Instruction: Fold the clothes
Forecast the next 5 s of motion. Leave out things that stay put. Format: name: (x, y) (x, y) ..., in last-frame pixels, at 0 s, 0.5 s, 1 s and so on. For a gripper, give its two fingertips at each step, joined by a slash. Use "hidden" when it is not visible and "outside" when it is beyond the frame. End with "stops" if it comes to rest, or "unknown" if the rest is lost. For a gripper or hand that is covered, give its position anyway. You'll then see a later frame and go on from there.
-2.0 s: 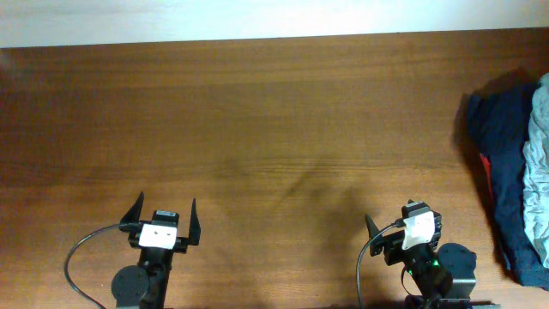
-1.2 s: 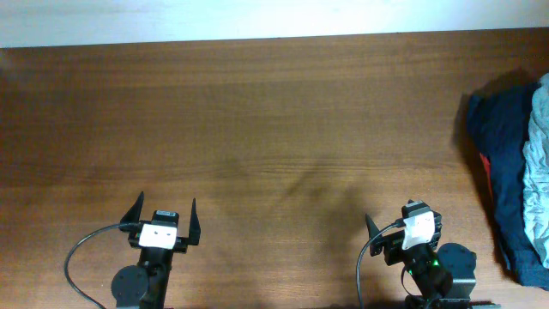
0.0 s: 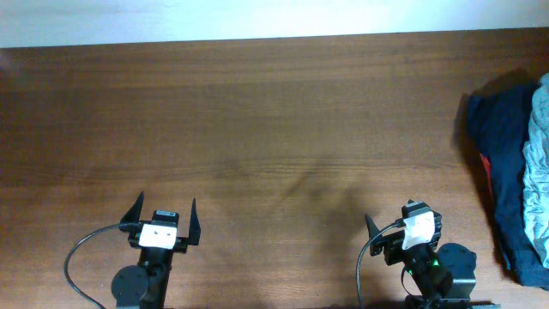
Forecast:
light blue t-shirt: (539, 172) (539, 172) (539, 172) (539, 172) (539, 170) (539, 168) (539, 166) (499, 152) (447, 149) (376, 156) (343, 163)
robot's left gripper: (143, 195)/(191, 201) (164, 194)/(210, 208) (156, 182)/(204, 195) (148, 132)/(195, 131) (156, 142)/(200, 139) (157, 143)/(200, 140) (157, 147)/(200, 143) (155, 132)/(199, 130) (147, 127)/(192, 123) (134, 122)/(182, 118) (143, 115)/(189, 113)
robot's right gripper: (368, 216)/(409, 202) (341, 233)/(371, 201) (363, 202)/(398, 179) (380, 144)/(422, 145) (522, 139)/(547, 181) outside (547, 159)/(547, 162) (474, 53)/(474, 53) (286, 107)/(286, 107) (209, 141)/(215, 139) (268, 113)/(287, 110)

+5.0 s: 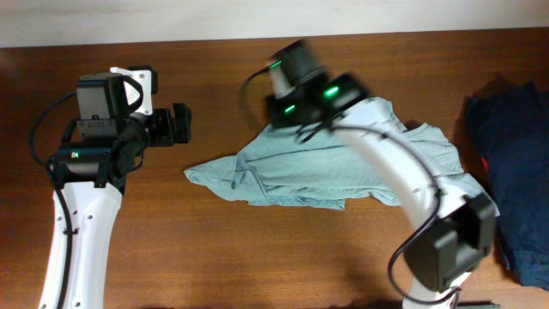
light blue t-shirt: (343, 163) (343, 163) (344, 169) (345, 173) (345, 173) (345, 172) (339, 169) (329, 163) (319, 158) stops
robot's left gripper: (143, 115)/(189, 113) (154, 112)/(199, 113) (154, 116)/(199, 116) (154, 116)/(199, 115) (154, 116)/(199, 115) (154, 116)/(199, 116) (154, 119)/(199, 118) (151, 118)/(196, 119) (145, 113)/(192, 114) (203, 123)/(230, 131) (203, 117)/(226, 128)
robot's right gripper: (268, 113)/(287, 110) (334, 105)/(335, 105) (321, 128)/(321, 128) (330, 140)/(340, 142) (318, 123)/(335, 127) (321, 128)/(332, 130) (320, 124)/(320, 124) (213, 86)/(213, 86) (236, 105)/(258, 98) (313, 110)/(334, 114) (315, 116)/(335, 119)

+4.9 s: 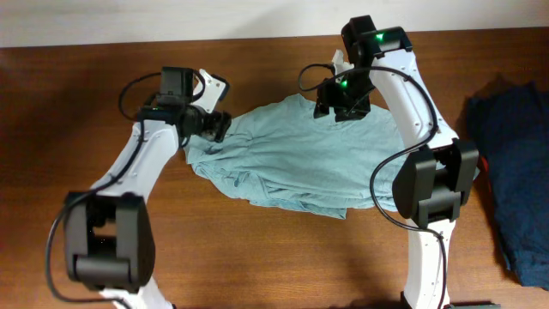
light blue t-shirt: (319, 158) (314, 156) (287, 151) (240, 144) (233, 143) (233, 143) (241, 147) (252, 150) (262, 151) stops
robot's left gripper: (203, 110)/(228, 122) (208, 128)/(221, 136) (176, 131)/(176, 131) (128, 151)/(128, 151) (142, 148)/(143, 148) (141, 148)/(143, 148) (140, 149)/(144, 148) (140, 149)/(144, 148) (180, 112)/(187, 113) (224, 110)/(224, 110) (212, 110)/(212, 110)
robot's right gripper: (315, 116)/(335, 119) (316, 117)/(335, 120) (318, 120)/(337, 123) (322, 130)/(340, 133) (261, 192)/(279, 181) (263, 198)/(278, 187) (311, 190)/(312, 190) (370, 164)/(370, 164) (389, 174)/(403, 169) (358, 177)/(385, 173) (317, 178)/(337, 177)

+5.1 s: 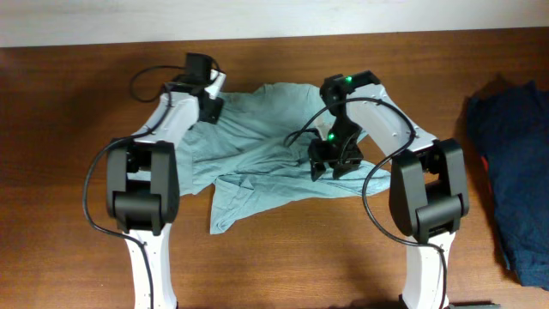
light blue t-shirt: (262, 151) (235, 146) (232, 144) (232, 144) (232, 144) (232, 144) (234, 141) (236, 144) (237, 146) (234, 147) (229, 149)
robot's left gripper: (199, 107)/(199, 107) (134, 122)/(134, 122) (132, 125)/(132, 125) (132, 126)/(132, 126) (132, 126)/(132, 126) (132, 126)/(132, 126) (132, 126)/(132, 126) (127, 130)/(128, 130) (176, 87)/(182, 88) (236, 102)/(236, 102) (208, 97)/(208, 97)
robot's right gripper: (311, 180)/(331, 178) (252, 202)/(271, 191) (217, 215)/(245, 195) (241, 208)/(242, 208) (245, 177)/(270, 168) (222, 201)/(233, 197) (336, 177)/(336, 177) (365, 181)/(367, 180) (318, 144)/(335, 143) (314, 129)/(333, 126) (329, 119)/(357, 111)

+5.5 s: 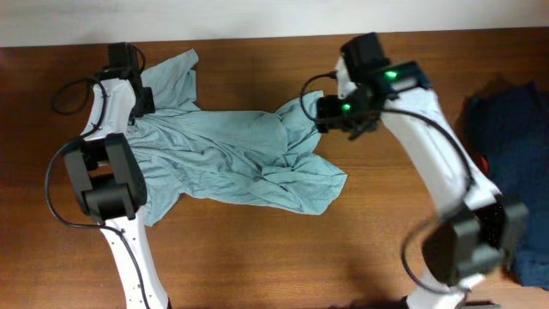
light blue t-shirt: (223, 150) (223, 150) (223, 150) (238, 144) (239, 143) (239, 143) (239, 143) (239, 143) (239, 143) (239, 143) (244, 147)
robot's left gripper: (132, 111)/(132, 111) (140, 117)/(140, 117) (149, 115)/(149, 115) (151, 115)/(151, 115) (152, 105)/(158, 105) (115, 52)/(128, 53) (107, 124)/(128, 123) (134, 156)/(158, 155) (133, 150)/(159, 148) stops
robot's right gripper: (315, 123)/(345, 122) (320, 105)/(345, 106) (309, 114)/(321, 114) (377, 90)/(377, 90) (390, 92)/(405, 96) (415, 97)/(439, 103) (314, 137)/(347, 132) (305, 162)/(326, 155) (301, 160)/(321, 152) (337, 173)/(337, 173) (380, 203)/(380, 203)

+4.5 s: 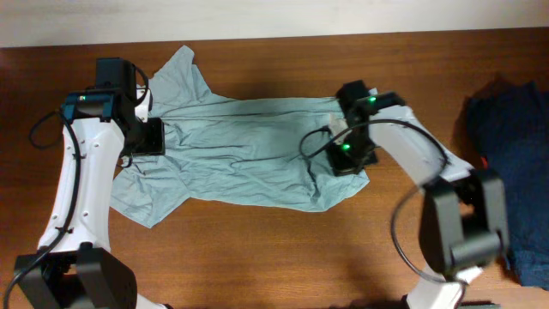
light blue t-shirt: (239, 143) (244, 147) (247, 151) (247, 151) (246, 153) (243, 160) stops
robot's left gripper: (133, 148)/(159, 146) (131, 147)/(161, 144) (158, 189)/(185, 181) (179, 193)/(179, 193) (176, 215)/(176, 215) (167, 256)/(167, 256) (159, 241)/(159, 241) (158, 237)/(158, 237) (157, 234)/(157, 234) stops
robot's right gripper: (337, 173)/(337, 173) (380, 203)/(380, 203) (387, 193)/(393, 193) (355, 179)/(370, 180) (355, 180)/(365, 180) (353, 179)/(366, 180) (353, 226)/(379, 231) (341, 232)/(362, 241) (362, 211)/(362, 211) (360, 182)/(374, 184) (364, 196)/(384, 199)

